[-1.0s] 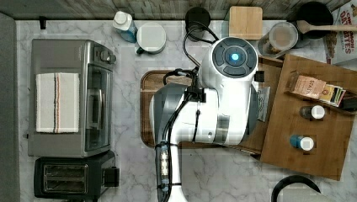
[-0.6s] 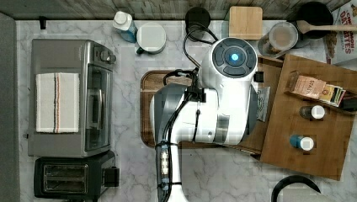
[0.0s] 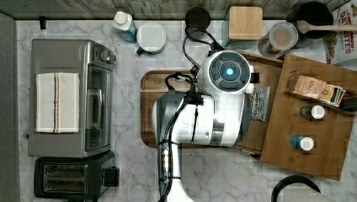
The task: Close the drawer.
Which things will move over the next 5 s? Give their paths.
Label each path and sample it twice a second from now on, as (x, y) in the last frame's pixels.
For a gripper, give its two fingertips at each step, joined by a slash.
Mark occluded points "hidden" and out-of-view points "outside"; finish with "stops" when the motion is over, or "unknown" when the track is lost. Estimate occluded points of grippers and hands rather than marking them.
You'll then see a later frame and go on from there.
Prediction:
wooden drawer: (246, 102) (246, 102) (246, 102) (246, 102) (250, 103) (255, 104) (271, 108) (288, 112) (292, 114) stops
bag of chips: (244, 103) (244, 103) (244, 103) (244, 103) (248, 104) (253, 105) (269, 109) hidden hidden hidden hidden
gripper: (208, 88)/(204, 85) (203, 87)/(199, 84) (192, 88)/(188, 85) (187, 95)/(183, 93) (189, 96)/(185, 95) (205, 93)/(201, 93) (223, 98)/(219, 97) (250, 104)/(246, 103) (254, 104)/(250, 104) stops

